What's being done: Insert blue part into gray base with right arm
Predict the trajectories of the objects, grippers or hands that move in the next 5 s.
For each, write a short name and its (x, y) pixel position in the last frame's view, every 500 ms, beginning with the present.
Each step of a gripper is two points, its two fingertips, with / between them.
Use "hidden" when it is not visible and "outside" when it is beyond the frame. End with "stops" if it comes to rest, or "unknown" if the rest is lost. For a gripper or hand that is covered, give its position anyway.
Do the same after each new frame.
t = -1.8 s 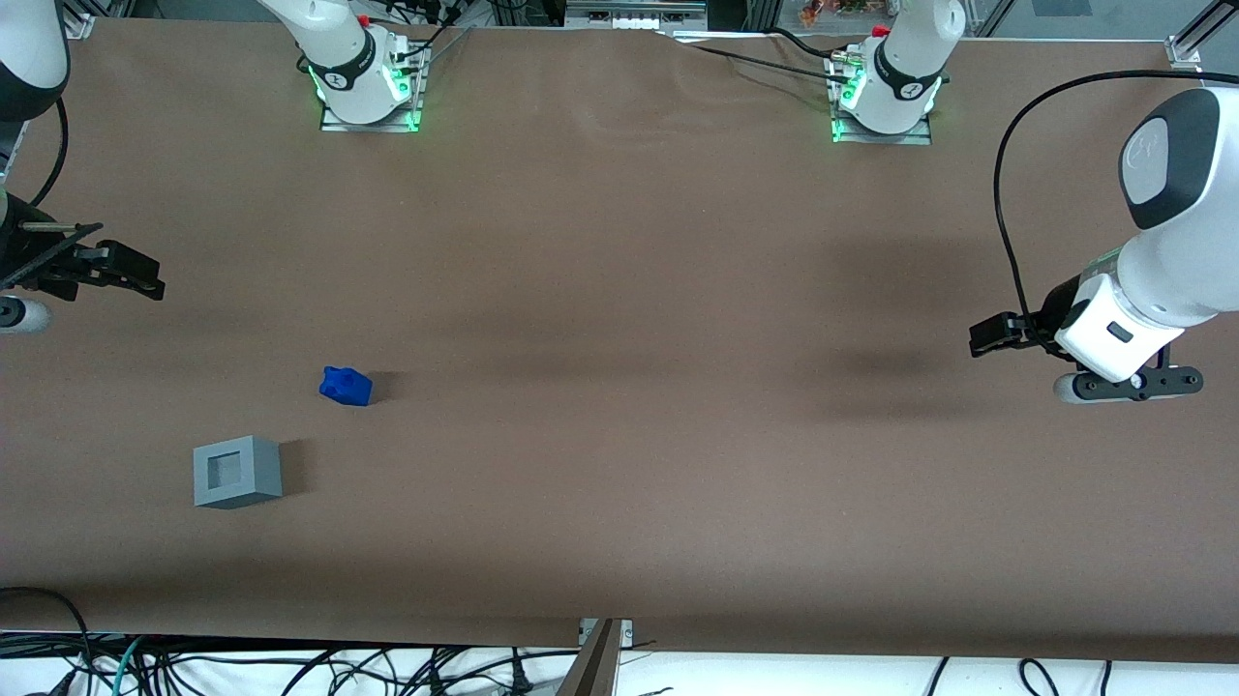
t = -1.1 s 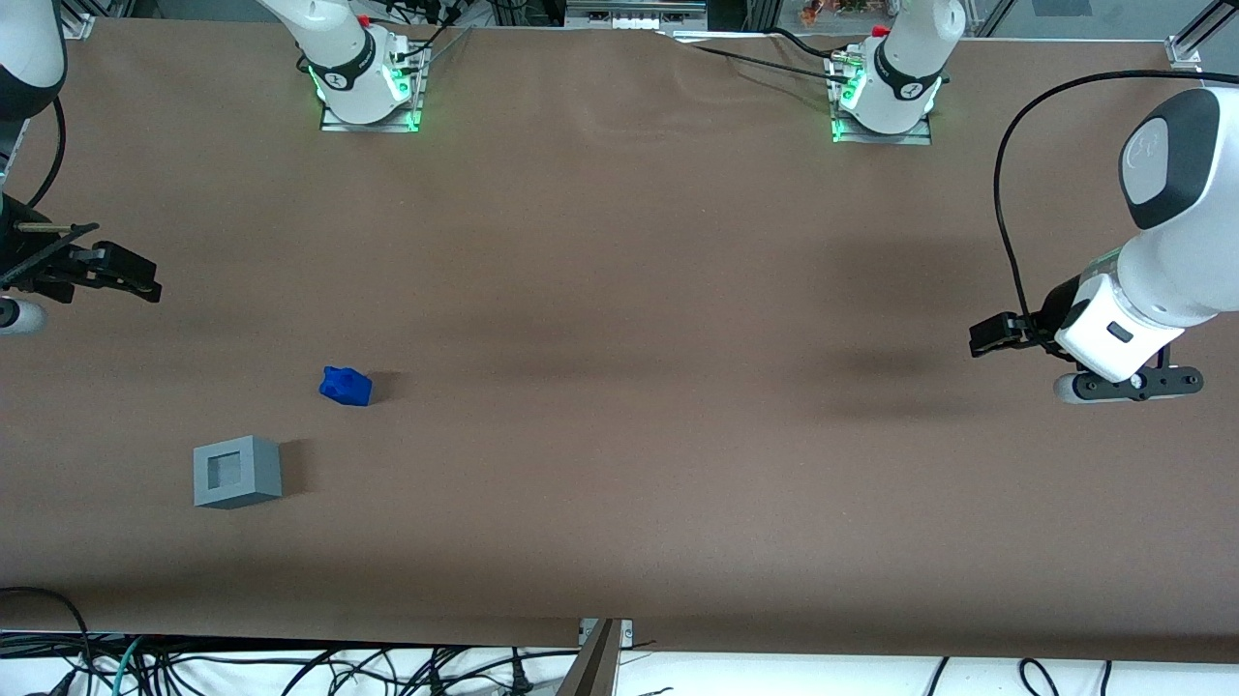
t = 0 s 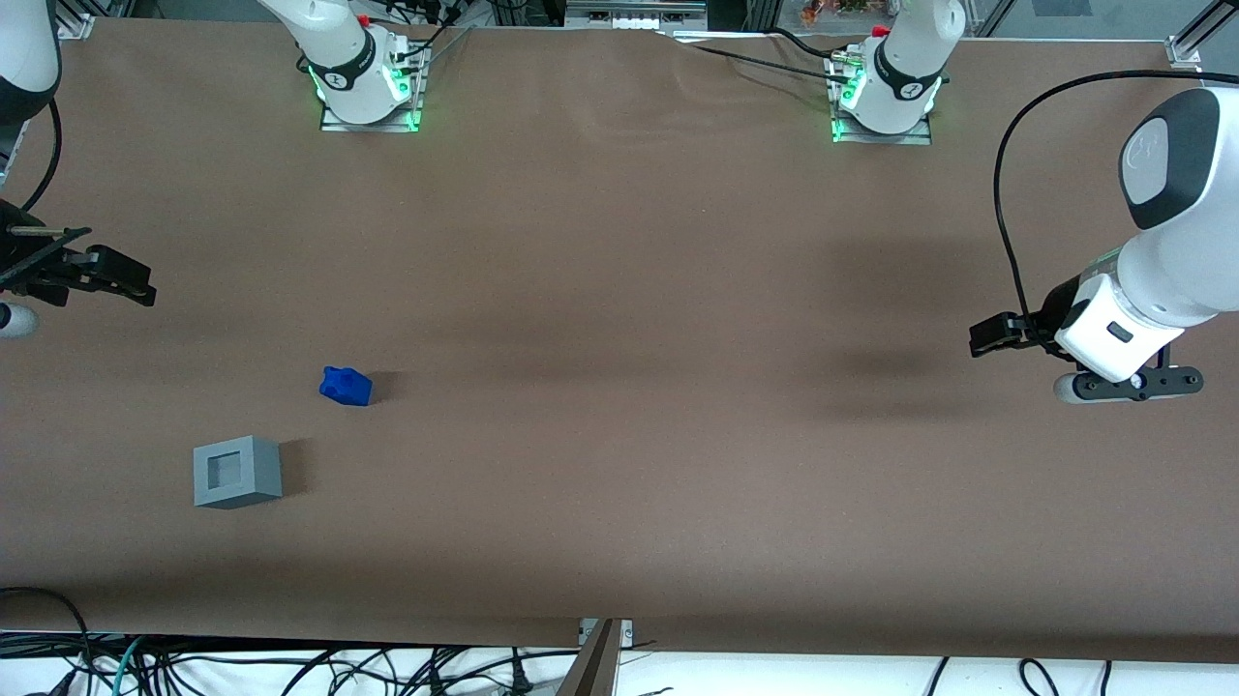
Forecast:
gripper: (71, 300)/(150, 299) (71, 300)/(150, 299) (81, 306)/(159, 305) (125, 337)/(197, 334) (233, 391)/(299, 390) (271, 412)/(330, 414) (290, 402)/(345, 407) (297, 393)/(351, 398) (303, 390)/(355, 395) stops

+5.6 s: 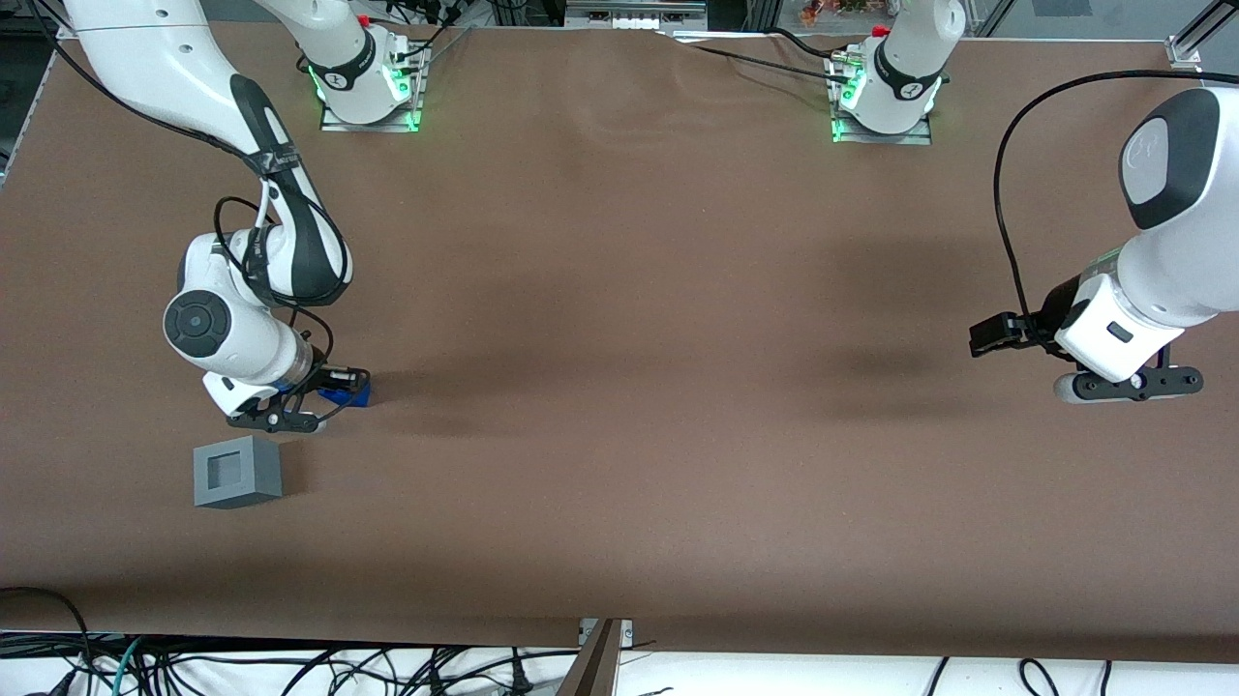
blue part: (347, 389) (273, 411) (221, 434) (210, 455) (206, 464) stops
gripper: (324, 386)/(352, 389) (281, 412)/(312, 410) (188, 429)/(221, 423) (185, 459)/(217, 451) (183, 466)/(215, 458) (183, 465)/(215, 457) (172, 472)/(225, 460) (132, 459)/(196, 441) (79, 388)/(149, 366) (65, 372)/(144, 345) (67, 314)/(145, 292)

